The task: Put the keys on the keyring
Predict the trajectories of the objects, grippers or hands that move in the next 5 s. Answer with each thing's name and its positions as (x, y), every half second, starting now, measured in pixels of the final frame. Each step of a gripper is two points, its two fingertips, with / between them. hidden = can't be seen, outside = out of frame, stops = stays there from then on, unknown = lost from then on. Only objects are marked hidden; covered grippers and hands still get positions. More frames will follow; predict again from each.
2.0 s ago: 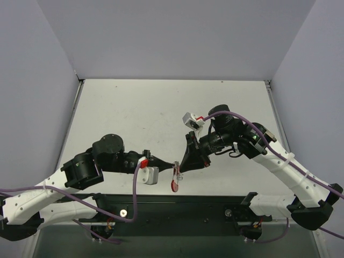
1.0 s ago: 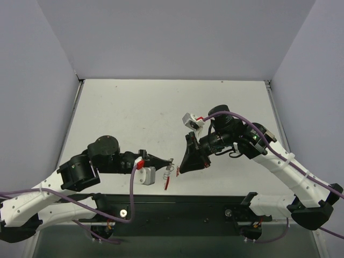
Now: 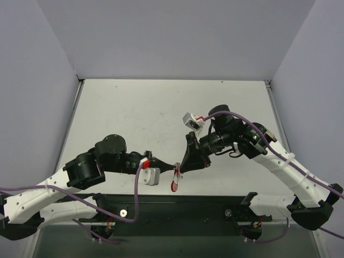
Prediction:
metal keyring holder with red handle: (176, 178) (173, 175) (175, 171) (176, 170) (175, 169) (174, 166) (174, 165) (175, 170) (176, 176) (176, 179) (173, 177)
small red key: (178, 171) (178, 169) (177, 166) (177, 162) (176, 160) (176, 159) (177, 160) (177, 164) (177, 169) (177, 173) (177, 174)
robot's left gripper: (175, 167)/(175, 167) (174, 163)/(174, 163) (174, 161)/(174, 161) (172, 155)/(172, 155) (173, 153)/(173, 153) (173, 152)/(173, 152) (173, 150)/(173, 150) (175, 146)/(175, 146) (162, 154)/(162, 154) (175, 167)/(175, 167) (171, 167)/(171, 167)
robot's right gripper: (179, 170)/(179, 170) (178, 168)/(178, 168) (178, 165)/(178, 165) (176, 160)/(176, 160) (176, 158)/(176, 158) (176, 157)/(176, 157) (176, 158)/(176, 158) (174, 169)/(174, 169) (179, 169)/(179, 169) stops

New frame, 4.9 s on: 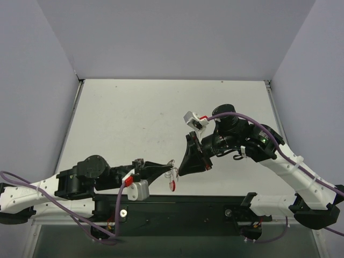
metal keyring holder with red handle: (172, 177) (175, 178) (176, 177) (175, 178) (173, 173) (173, 179) (178, 182) (177, 182) (170, 182) (172, 179) (176, 176)

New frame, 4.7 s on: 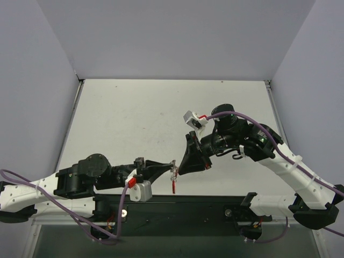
metal keyring holder with red handle: (174, 178) (178, 175) (182, 172) (184, 170) (184, 168) (184, 167) (184, 167) (184, 167) (184, 167) (188, 161) (193, 154)
small red key: (177, 173) (182, 169) (187, 165) (191, 162) (192, 161) (209, 151) (228, 145) (232, 149) (231, 149) (224, 148) (217, 147)
robot's left gripper: (173, 165)/(173, 165) (170, 163)/(170, 163) (172, 167)/(172, 167) (188, 159)/(188, 159) (161, 161)/(172, 177) (169, 123)/(186, 133) (196, 162)/(206, 174) (197, 163)/(205, 171) (200, 161)/(207, 167) (198, 161)/(203, 166) (197, 162)/(197, 162)
robot's right gripper: (177, 171)/(177, 171) (177, 173)/(177, 173) (182, 168)/(182, 168) (193, 158)/(193, 158) (193, 160)/(193, 160) (208, 144)/(208, 144) (234, 144)/(234, 144) (233, 146)/(233, 146) (232, 146)/(232, 146) stops

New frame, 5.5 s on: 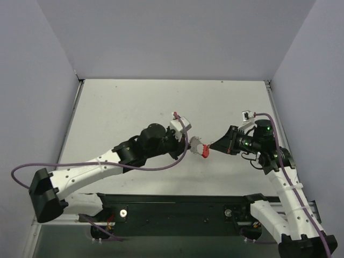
metal keyring holder with red handle: (199, 147) (198, 155) (197, 164) (196, 166) (196, 167) (196, 167) (195, 165) (187, 162) (178, 161) (180, 163) (177, 166)
small red key: (209, 146) (205, 149) (202, 152) (201, 154) (201, 156) (201, 157) (201, 157) (200, 154) (196, 151) (191, 151) (187, 152)
robot's left gripper: (190, 146)/(190, 146) (180, 156)/(180, 156) (184, 162)/(184, 162) (176, 158)/(186, 171) (170, 172)/(178, 177) (178, 174)/(182, 176) (182, 174)/(182, 174) (178, 149)/(178, 149) (170, 154)/(170, 154) (172, 150)/(172, 150) (173, 151)/(173, 151)
robot's right gripper: (210, 145)/(210, 145) (202, 147)/(202, 147) (202, 150)/(202, 150) (203, 152)/(203, 152) (202, 155)/(202, 155) (202, 156)/(202, 156) (202, 156)/(202, 156) (202, 150)/(202, 150) (196, 150)/(196, 150) (192, 149)/(192, 149) (187, 149)/(187, 149)

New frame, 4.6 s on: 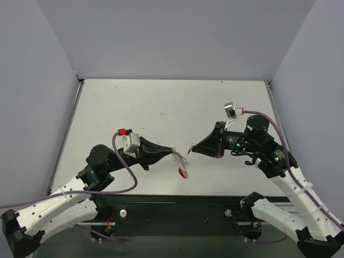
metal keyring holder with red handle: (181, 164) (175, 166) (175, 169) (178, 173) (166, 173) (162, 177) (163, 180) stops
small red key: (190, 150) (186, 152) (185, 155) (187, 159) (187, 160) (190, 161) (193, 162) (197, 161) (198, 162) (199, 164) (204, 161)
robot's left gripper: (172, 150)/(172, 150) (173, 151)/(173, 151) (175, 156)/(175, 156) (177, 163)/(177, 163) (166, 160)/(166, 160) (175, 167)/(175, 167) (180, 154)/(190, 167) (173, 168)/(184, 177) (169, 178)/(180, 183) (175, 176)/(184, 185) (171, 173)/(177, 183)
robot's right gripper: (192, 148)/(192, 148) (186, 150)/(186, 150) (187, 152)/(187, 152) (188, 157)/(188, 157) (188, 157)/(188, 157) (191, 159)/(191, 159) (194, 160)/(194, 160) (199, 158)/(199, 158) (200, 159)/(200, 159) (200, 162)/(200, 162) (206, 159)/(206, 159)

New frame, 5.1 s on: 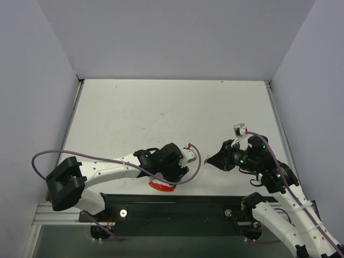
metal keyring holder with red handle: (163, 180) (163, 180) (163, 180) (163, 180) (163, 179) (163, 178) (171, 176) (177, 174) (178, 173) (174, 176) (172, 179)
small red key: (206, 161) (209, 160) (212, 158) (213, 158) (212, 158) (211, 159) (206, 160) (193, 164) (187, 165) (187, 167) (186, 170)
robot's left gripper: (173, 171)/(179, 181) (174, 179)/(177, 190) (180, 180)/(181, 188) (181, 178)/(182, 185) (180, 177)/(181, 183) (181, 176)/(181, 176) (181, 168)/(181, 168) (180, 166)/(180, 166) (181, 165)/(181, 165) (175, 172)/(175, 172) (174, 174)/(174, 174)
robot's right gripper: (206, 159)/(206, 159) (209, 159)/(209, 159) (213, 155)/(213, 155) (214, 155)/(214, 155) (214, 156)/(214, 156) (213, 157)/(213, 157) (206, 159)/(206, 159) (191, 161)/(191, 161) (188, 163)/(188, 163) (188, 166)/(188, 166) (188, 168)/(188, 168)

